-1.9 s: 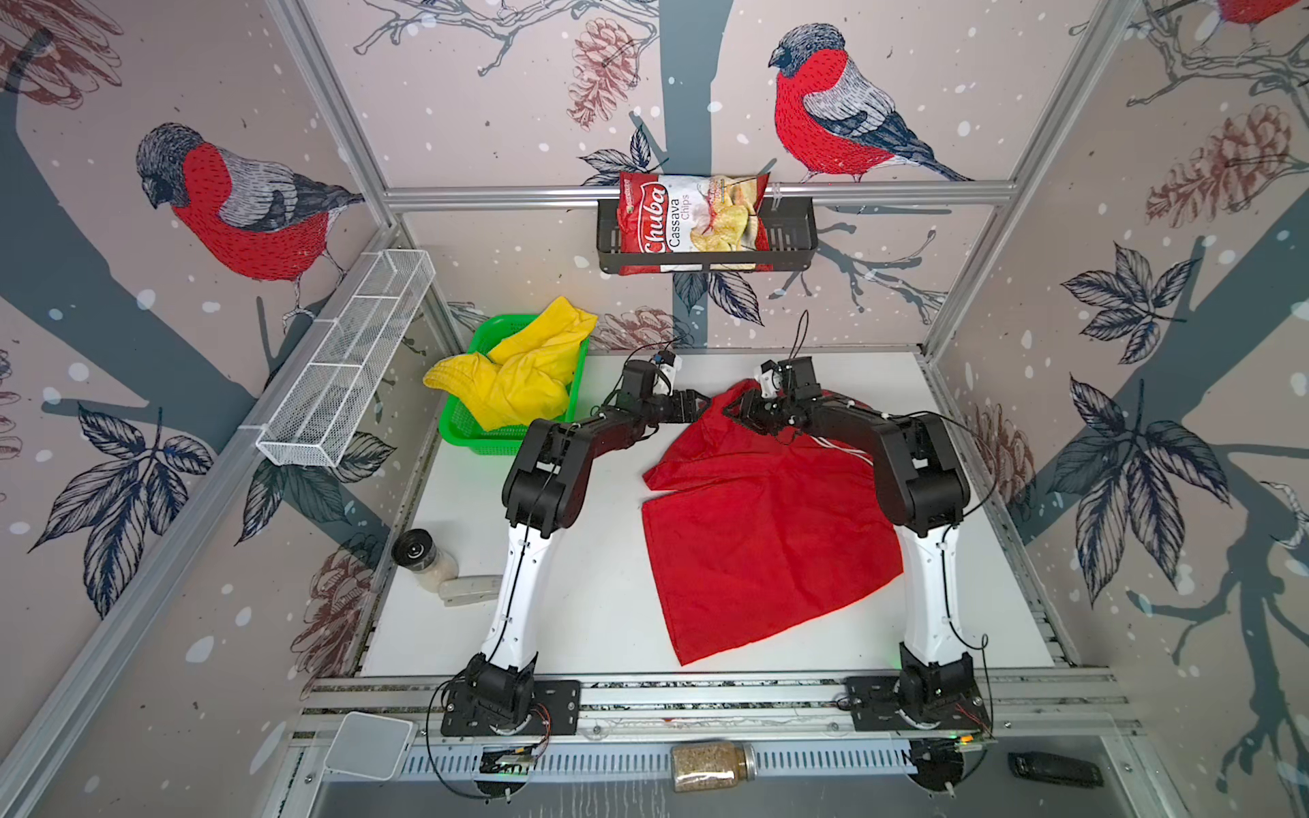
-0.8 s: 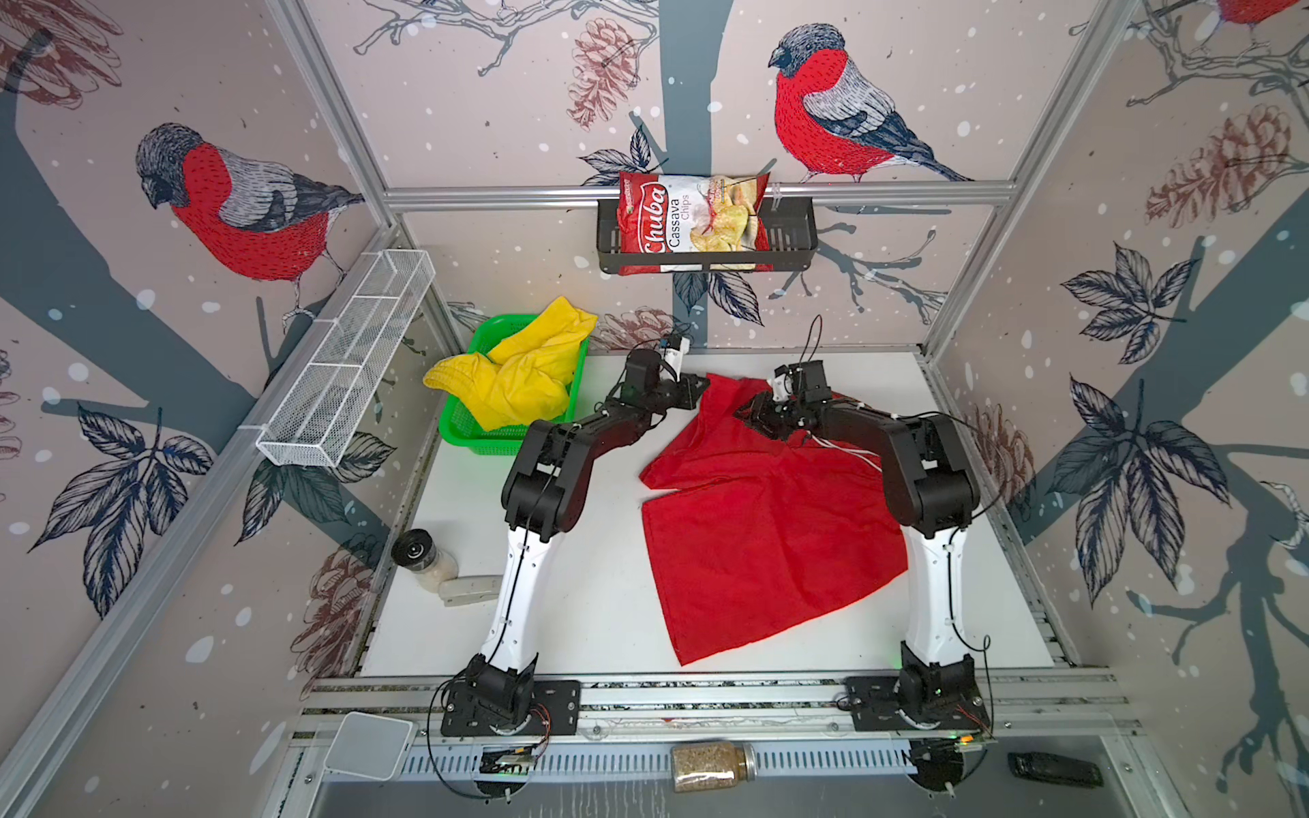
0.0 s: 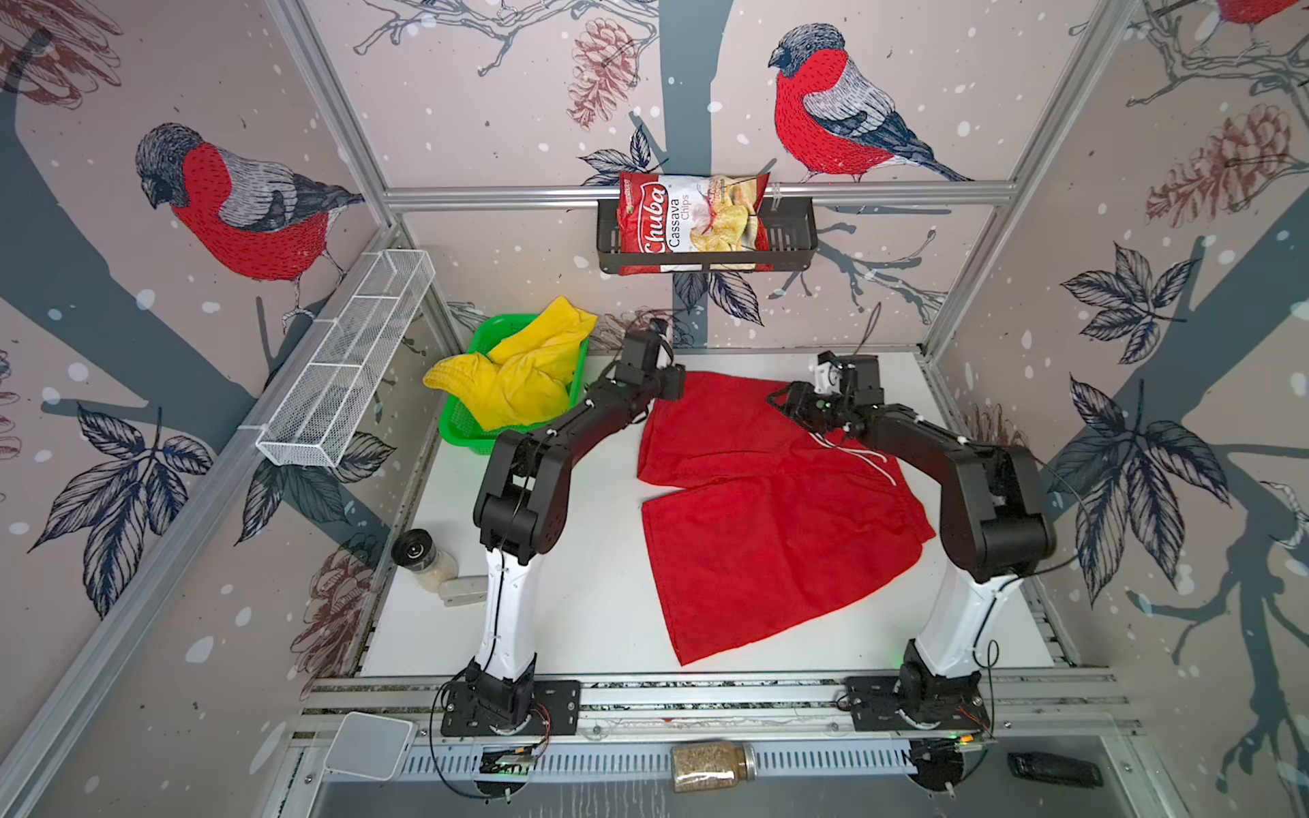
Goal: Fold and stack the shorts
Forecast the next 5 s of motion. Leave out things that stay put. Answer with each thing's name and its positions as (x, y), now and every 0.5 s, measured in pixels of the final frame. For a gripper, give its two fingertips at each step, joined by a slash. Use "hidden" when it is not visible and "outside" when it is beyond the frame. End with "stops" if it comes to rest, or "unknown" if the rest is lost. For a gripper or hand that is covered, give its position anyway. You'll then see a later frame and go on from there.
red shorts: (773, 511) (761, 510) (747, 507) (737, 504) (734, 500) (728, 495) (726, 495) (721, 489) stops
robot's left gripper: (659, 370)/(686, 374) (674, 432)/(698, 434) (636, 416)/(661, 416) (658, 438)/(684, 441) (636, 503)/(660, 502) (619, 466)/(644, 464) (628, 494)/(651, 492) (622, 498)/(646, 497) (648, 462)/(676, 469) (809, 487)/(823, 516) (844, 528)/(852, 558)
robot's right gripper: (767, 399)/(781, 409) (821, 451)/(836, 464) (787, 461)/(803, 474) (820, 434)/(836, 448) (825, 484)/(840, 498) (829, 471)/(844, 487) (887, 515)/(900, 540) (860, 521)/(870, 541) (878, 509)/(890, 530) (894, 504)/(901, 525) (890, 507)/(898, 530)

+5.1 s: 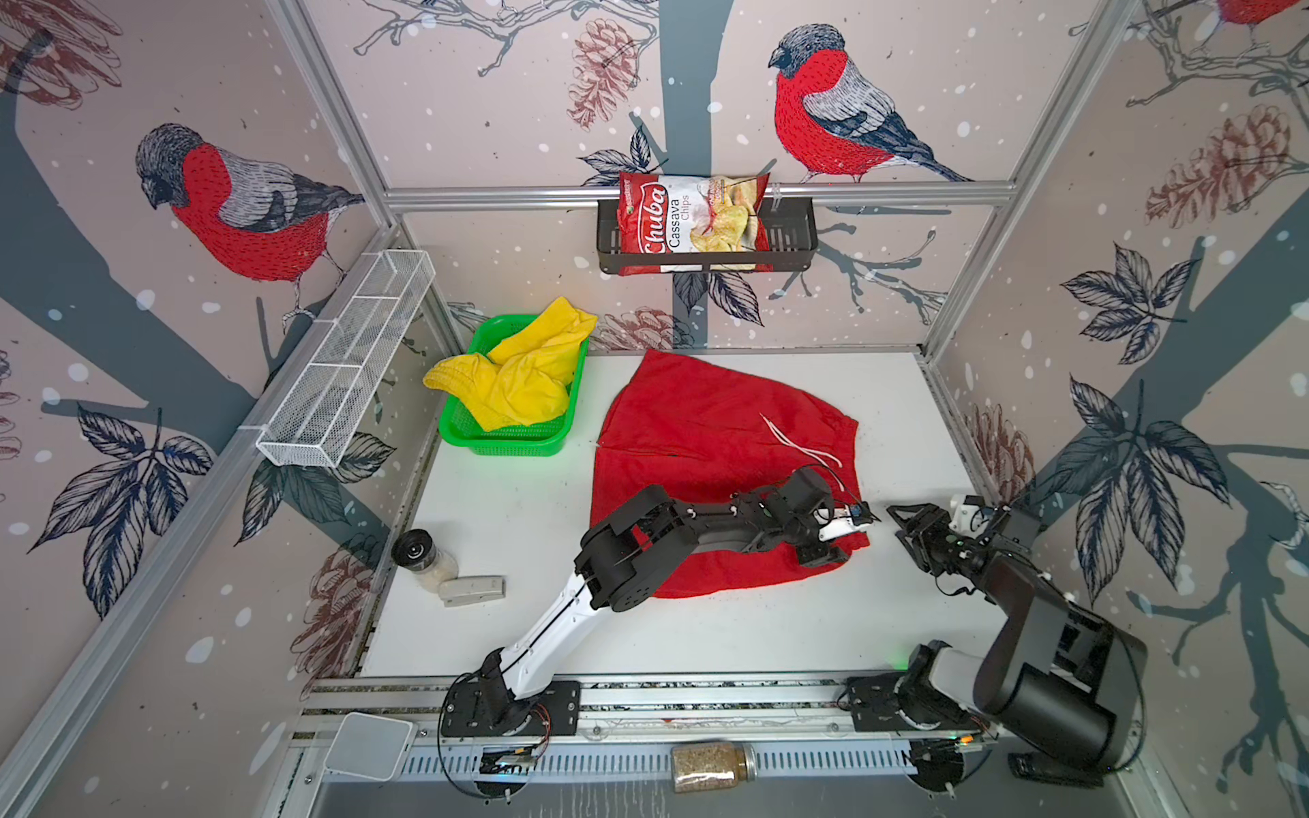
red shorts: (718, 485) (713, 481) (712, 481) (715, 482) (717, 483) (720, 485) (720, 485) (720, 485) (720, 490) (736, 462) (736, 436)
robot's left gripper: (841, 530)/(848, 558) (831, 536)/(834, 543) (834, 535)/(836, 541) (808, 481)/(824, 500) (666, 525)/(690, 522) (590, 582)/(608, 563) (576, 606)/(588, 582) (587, 595)/(594, 580) (583, 581)/(584, 580) (572, 511)/(573, 510) (593, 398)/(595, 398)
robot's right gripper: (889, 509)/(898, 531) (864, 519)/(875, 545) (837, 515)/(843, 538) (846, 524)/(847, 526) (848, 528)/(849, 530) (847, 532)/(848, 534) (847, 534)/(848, 537) (846, 537)/(847, 539) (843, 550)/(844, 552) (869, 519)/(871, 521) (883, 483)/(885, 486)

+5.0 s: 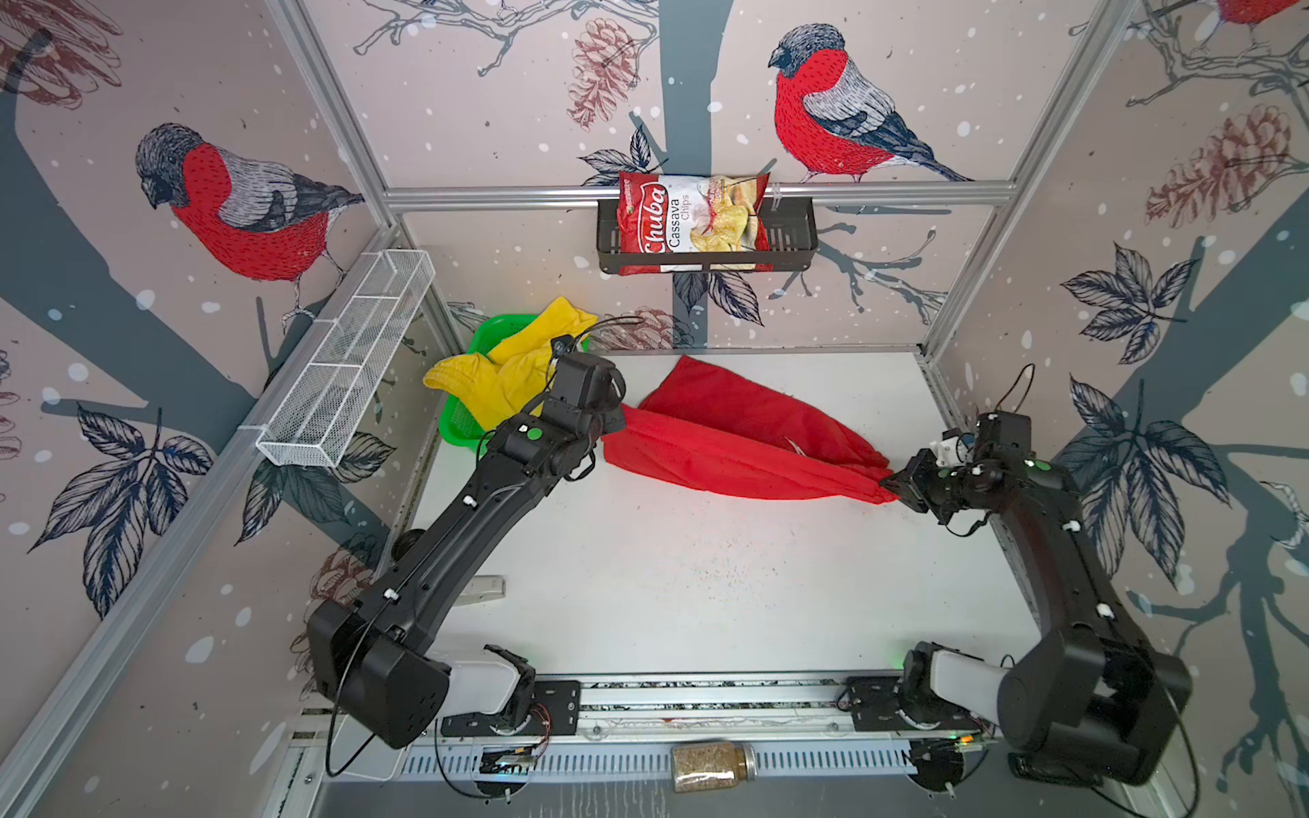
red shorts: (736, 436) (740, 432) (741, 436) (743, 434) (746, 434) (751, 434) (757, 434) (760, 440) (755, 470) (751, 501) (751, 501)
robot's left gripper: (593, 398)/(595, 398) (614, 363)/(615, 362) (626, 356)/(627, 356) (642, 345)/(644, 345) (661, 346)/(662, 346) (653, 348)/(682, 350) (660, 396)/(675, 397) (664, 441)/(669, 441) (638, 468)/(643, 468) (626, 528)/(642, 525) (653, 520)/(660, 519)
robot's right gripper: (883, 483)/(885, 486) (888, 466)/(890, 469) (885, 471)/(887, 474) (883, 468)/(885, 470) (882, 464)/(885, 467) (890, 433)/(905, 452) (886, 408)/(905, 425) (816, 449)/(832, 460) (825, 465)/(841, 477) (825, 503)/(844, 515) (792, 505)/(811, 515)

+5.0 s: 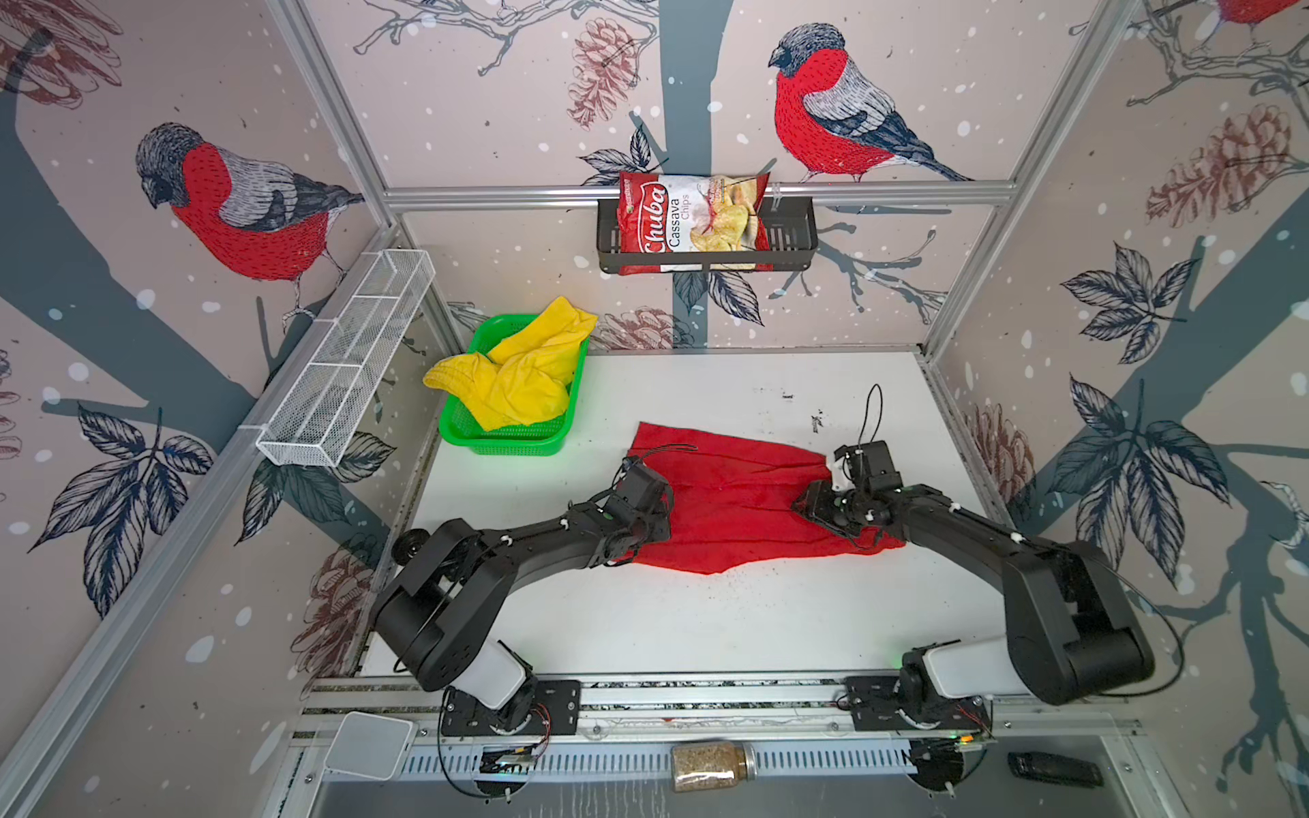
robot's left gripper: (653, 520)/(660, 519) (638, 533)/(647, 531) (652, 517)/(662, 515) (648, 530)/(655, 529) (644, 531)/(651, 529) (641, 531)/(648, 530) (640, 532)/(648, 531) (635, 526)/(648, 524) (666, 464)/(674, 464) (669, 437)/(673, 437) (648, 432)/(652, 431)
robot's right gripper: (792, 505)/(811, 515) (828, 505)/(846, 519) (770, 479)/(790, 484) (723, 482)/(741, 485) (745, 401)/(761, 406) (688, 457)/(705, 457) (648, 459)/(663, 460) (681, 385)/(695, 390) (728, 462)/(743, 467) (751, 501)/(767, 508) (762, 522)/(777, 529)

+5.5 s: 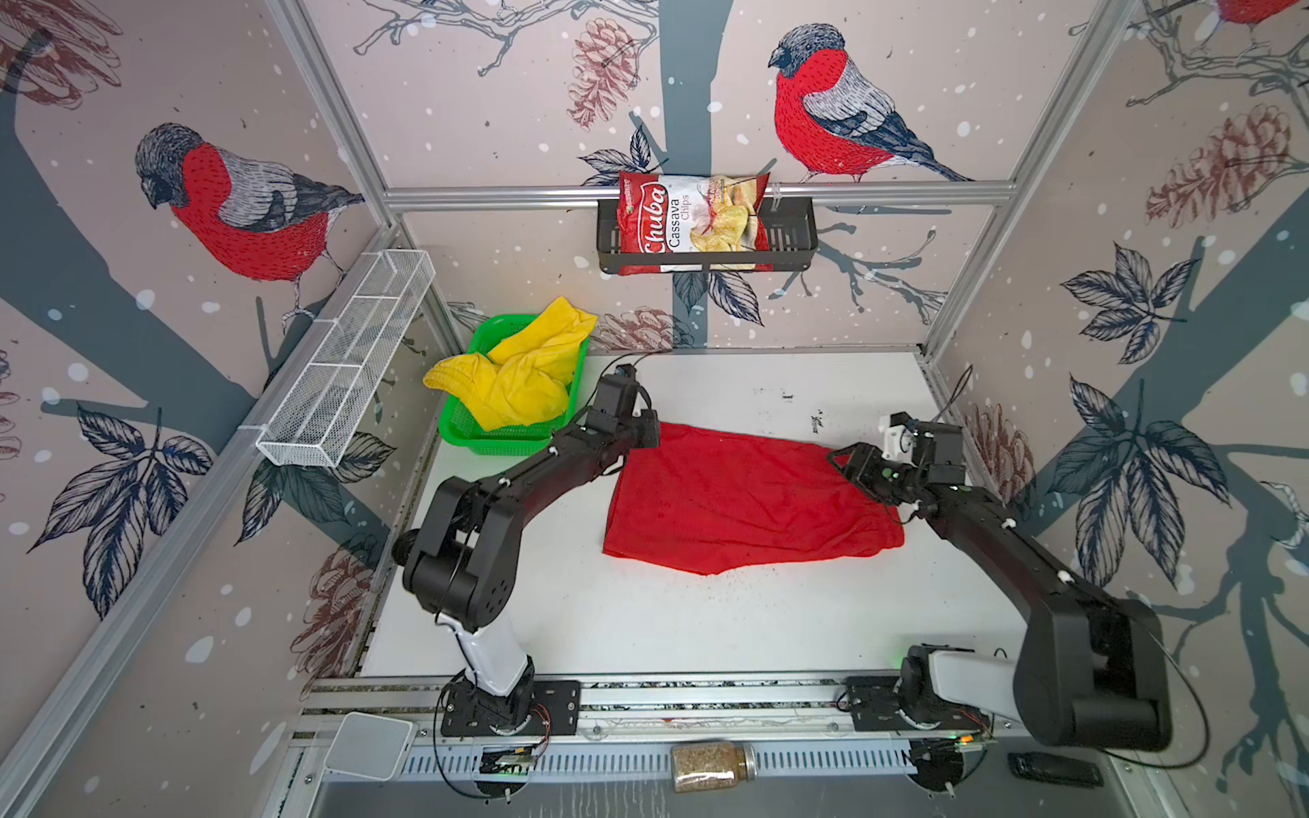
red shorts: (742, 501) (744, 499) (744, 495) (722, 498) (718, 499) (718, 499) (718, 499) (717, 498) (714, 496) (721, 494) (745, 493)
robot's left gripper: (647, 423)/(657, 422) (654, 516)/(657, 516) (630, 517)/(631, 517) (596, 519)/(603, 517) (648, 454)/(676, 463) (819, 481)/(830, 515) (845, 526)/(851, 564) (839, 535)/(841, 543) (839, 522)/(841, 528) (839, 524)/(841, 529) (819, 498)/(831, 525)
robot's right gripper: (827, 456)/(843, 470) (847, 498)/(863, 515) (845, 500)/(860, 517) (814, 496)/(832, 511) (881, 458)/(895, 476) (892, 484)/(901, 505) (890, 497)/(897, 521) (882, 496)/(890, 522) (862, 488)/(867, 518) (839, 484)/(842, 516) (851, 502)/(852, 504)

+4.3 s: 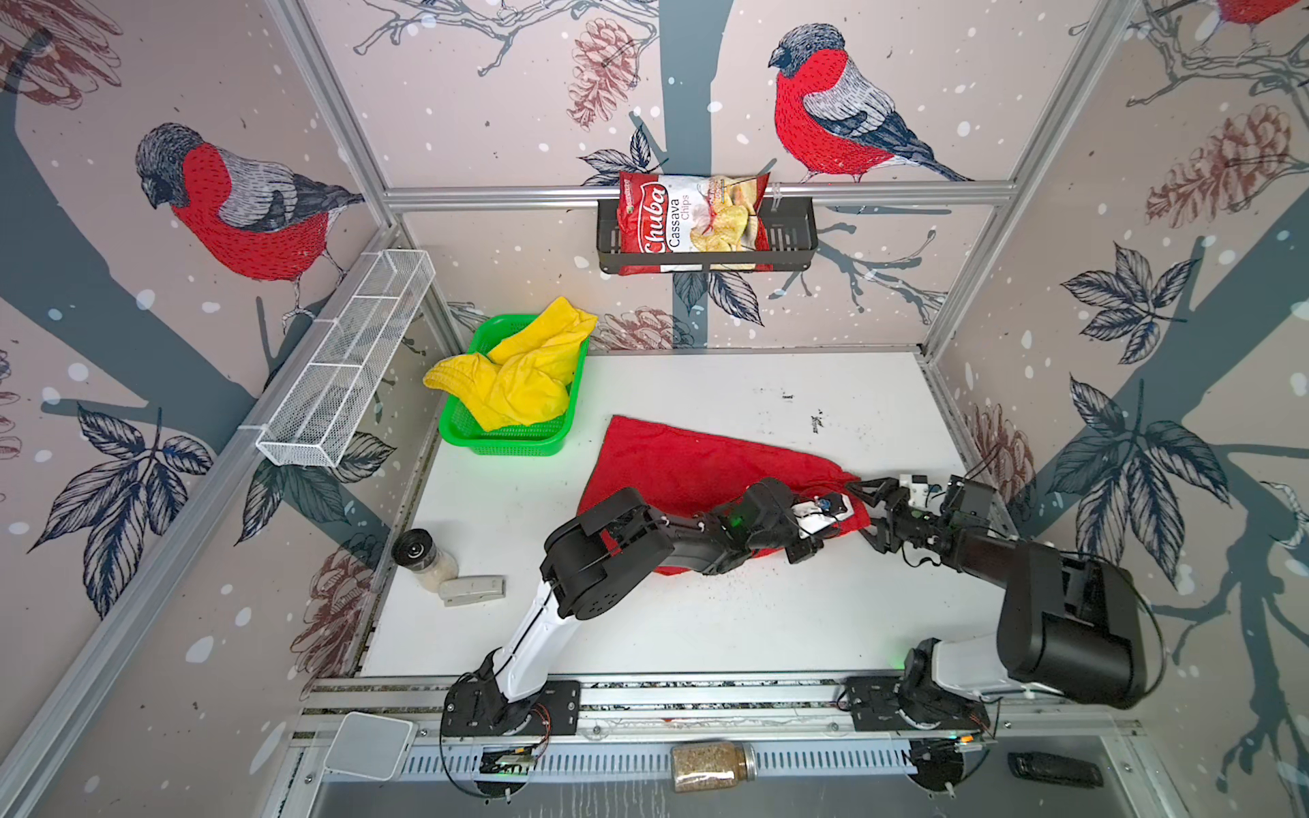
red shorts: (712, 495) (736, 493) (759, 491) (779, 482) (796, 468) (773, 466) (759, 477) (755, 483) stops
robot's left gripper: (839, 524)/(841, 528) (833, 511)/(842, 536) (781, 472)/(798, 493) (688, 466)/(709, 471) (676, 493)/(694, 493) (689, 494)/(697, 493) (689, 494)/(696, 493) (685, 495)/(694, 494) (650, 494)/(663, 492) (620, 486)/(635, 483) (608, 489)/(624, 486)
robot's right gripper: (846, 486)/(849, 517) (845, 499)/(847, 509) (873, 482)/(875, 485) (904, 439)/(907, 441) (891, 398)/(895, 400) (836, 388)/(840, 389) (769, 409)/(773, 409) (730, 439)/(733, 439) (679, 464)/(703, 465) (681, 426)/(712, 428) (682, 473)/(709, 472)

